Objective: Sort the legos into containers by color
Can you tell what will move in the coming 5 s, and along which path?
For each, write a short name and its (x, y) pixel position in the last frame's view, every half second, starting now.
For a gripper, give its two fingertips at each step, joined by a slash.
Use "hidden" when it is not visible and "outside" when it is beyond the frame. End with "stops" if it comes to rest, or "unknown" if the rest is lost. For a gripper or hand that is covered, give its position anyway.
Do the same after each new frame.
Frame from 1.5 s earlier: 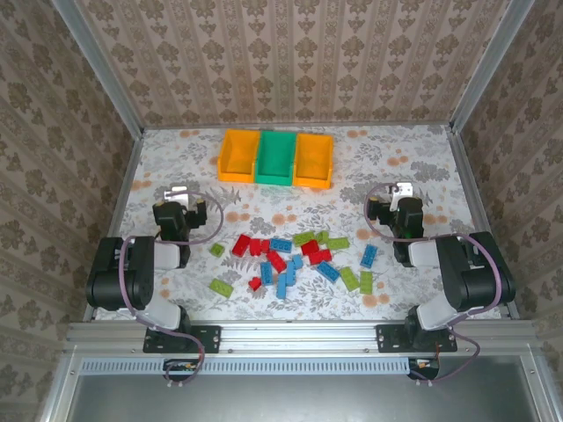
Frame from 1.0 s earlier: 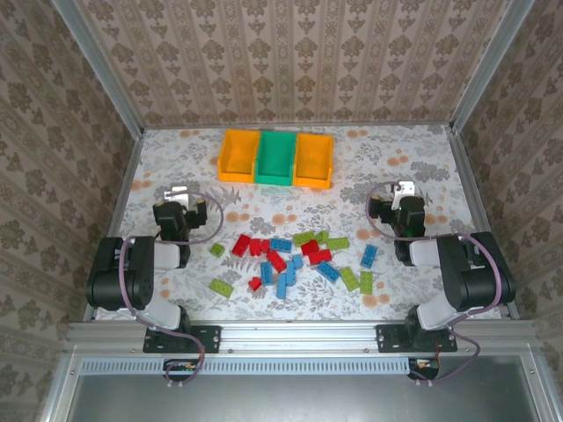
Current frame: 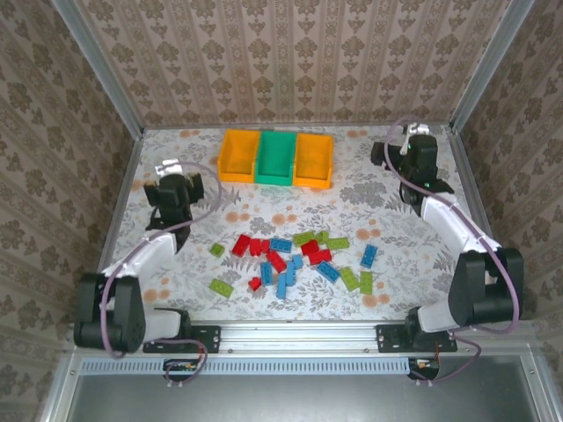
orange bin: (238, 156) (238, 156) (238, 156) (250, 169) (263, 182) (270, 190) stops
green bin: (275, 158) (275, 158) (275, 158) (289, 170) (302, 182) (310, 190) stops
orange bin: (313, 161) (313, 161) (313, 161) (327, 171) (342, 181) (350, 190) stops
robot's left gripper: (157, 184)/(189, 177) (186, 215)/(218, 209) (187, 241)/(217, 230) (191, 245)/(220, 234) (199, 256)/(228, 245) (200, 258)/(228, 247) (200, 258)/(226, 248) (209, 257)/(229, 249) (213, 251)/(225, 247) (211, 251)/(225, 247) (217, 248)/(221, 246)
robot's right gripper: (380, 146)/(410, 151) (317, 169)/(341, 168) (326, 173)/(336, 173) (349, 188)/(353, 188) (362, 201)/(366, 201) (366, 201)/(376, 200) (366, 201)/(382, 200) stops

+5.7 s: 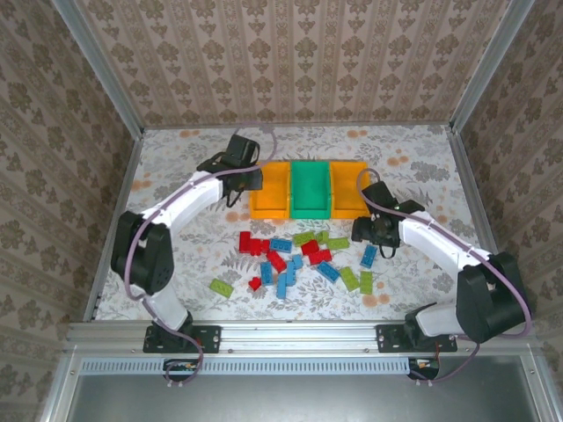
long blue brick: (369, 256) (369, 255) (369, 254) (350, 218) (322, 187) (307, 185) (304, 187) stops
robot's left gripper: (249, 178)/(255, 178) (260, 184)/(267, 185) (251, 191)/(275, 194) (231, 206)/(260, 209) (227, 229)/(257, 233) (223, 237)/(253, 241) (215, 239)/(246, 240) (194, 241)/(224, 234) (194, 248)/(223, 239) stops
robot's right gripper: (360, 235)/(384, 239) (362, 249)/(382, 254) (366, 252)/(376, 254) (351, 206)/(359, 208) (311, 180)/(319, 181) (296, 179)/(315, 181) (289, 203)/(310, 196) (256, 282)/(267, 259) (248, 300)/(250, 274) (252, 300)/(252, 279) (252, 294)/(251, 282)

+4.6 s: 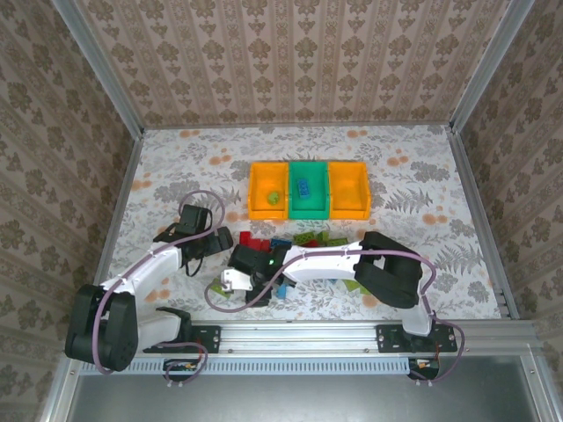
robot's left gripper: (196, 249)/(224, 239) (196, 250)/(224, 239) (196, 251)/(224, 241) (196, 251)/(224, 241) (199, 250)/(228, 241) (206, 253)/(234, 246) (208, 249)/(237, 243) (205, 244)/(235, 237) (209, 245)/(240, 243) (209, 241)/(240, 239) (209, 241)/(240, 239)
robot's right gripper: (252, 299)/(251, 278) (252, 293)/(251, 283) (249, 285)/(249, 277) (246, 244)/(249, 236) (312, 185)/(319, 183) (353, 183)/(360, 184) (348, 189)/(363, 190) (323, 204)/(344, 200) (317, 258)/(335, 246) (316, 274)/(333, 261) (319, 277)/(334, 266)

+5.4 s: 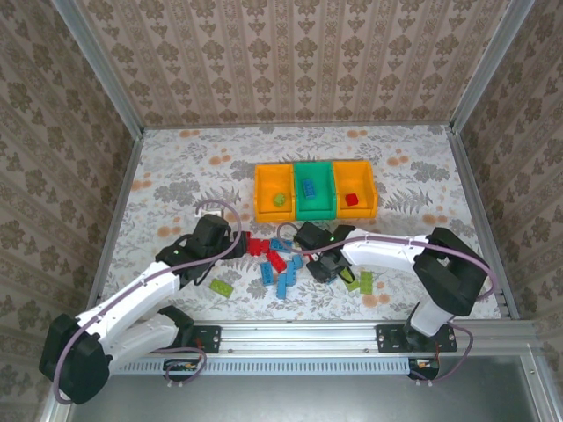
long blue brick: (326, 273) hidden hidden (314, 190) (319, 196) (323, 200) stops
robot's left gripper: (207, 239)/(239, 237) (213, 239)/(244, 240) (239, 257)/(268, 268) (249, 279)/(276, 287) (262, 285)/(288, 289) (266, 291)/(289, 295) (273, 292)/(287, 294) (276, 290)/(283, 291) (281, 273)/(288, 274) (303, 211)/(310, 213) (315, 194)/(321, 195)
robot's right gripper: (321, 273)/(327, 268) (314, 227)/(321, 225) (308, 182)/(315, 183) (308, 184)/(319, 185) (304, 184)/(323, 185) (302, 176)/(323, 178) (308, 175)/(330, 177) (334, 185)/(358, 188) (342, 204)/(365, 207) (337, 239)/(361, 239) (332, 258)/(356, 256)

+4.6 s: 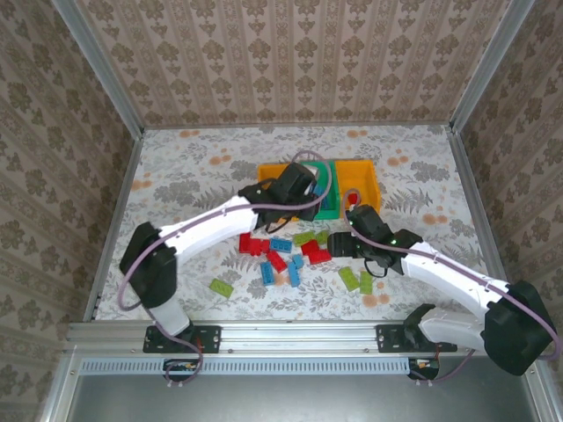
long green brick: (349, 279) (349, 279) (349, 279) (348, 280) (333, 263) (310, 234) (286, 204) (277, 195) (278, 199) stops
robot's left gripper: (307, 203)/(314, 204) (316, 193)/(323, 195) (315, 191)/(334, 194) (308, 192)/(328, 195) (284, 192)/(305, 192) (247, 210)/(271, 210) (207, 257)/(235, 252) (201, 287)/(230, 271) (206, 293)/(231, 274) (210, 293)/(232, 274) (211, 292)/(231, 276)
robot's right gripper: (333, 243)/(356, 242) (333, 260)/(357, 258) (333, 275)/(356, 270) (335, 276)/(354, 270) (338, 273)/(346, 271) (301, 213)/(308, 213) (272, 182)/(279, 182) (268, 187)/(283, 187) (258, 183)/(279, 184) (260, 182)/(281, 182) (293, 192)/(318, 192)

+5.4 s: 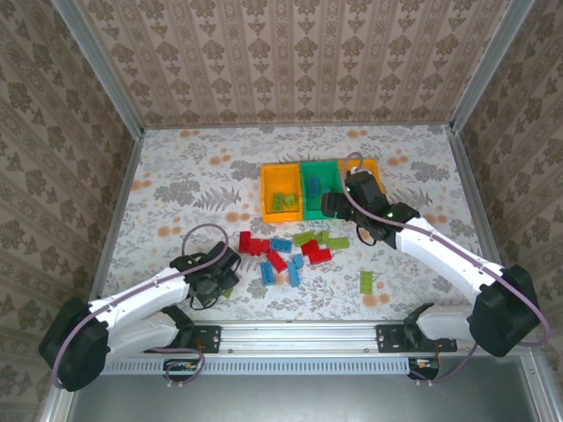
long green brick: (221, 288) (219, 290) hidden hidden (289, 188) (286, 193) stops
long green brick: (366, 282) (366, 282) (366, 282) (366, 282) (366, 282) (364, 283) (329, 233) (298, 195) (280, 190) (276, 198) (276, 198)
robot's left gripper: (211, 293)/(228, 280) (212, 292)/(222, 286) (226, 248)/(236, 243) (274, 182)/(283, 181) (281, 183)/(293, 183) (271, 188)/(294, 187) (255, 198)/(279, 197) (235, 220)/(261, 218) (227, 236)/(252, 233) (235, 242)/(258, 241) (245, 252)/(267, 252)
robot's right gripper: (327, 200)/(355, 202) (348, 227)/(377, 230) (354, 249)/(380, 252) (349, 266)/(374, 269) (356, 278)/(379, 279) (358, 278)/(368, 279) (335, 236)/(344, 237) (288, 182)/(295, 184) (277, 178)/(286, 180) (272, 175)/(290, 179) (279, 179)/(298, 182)

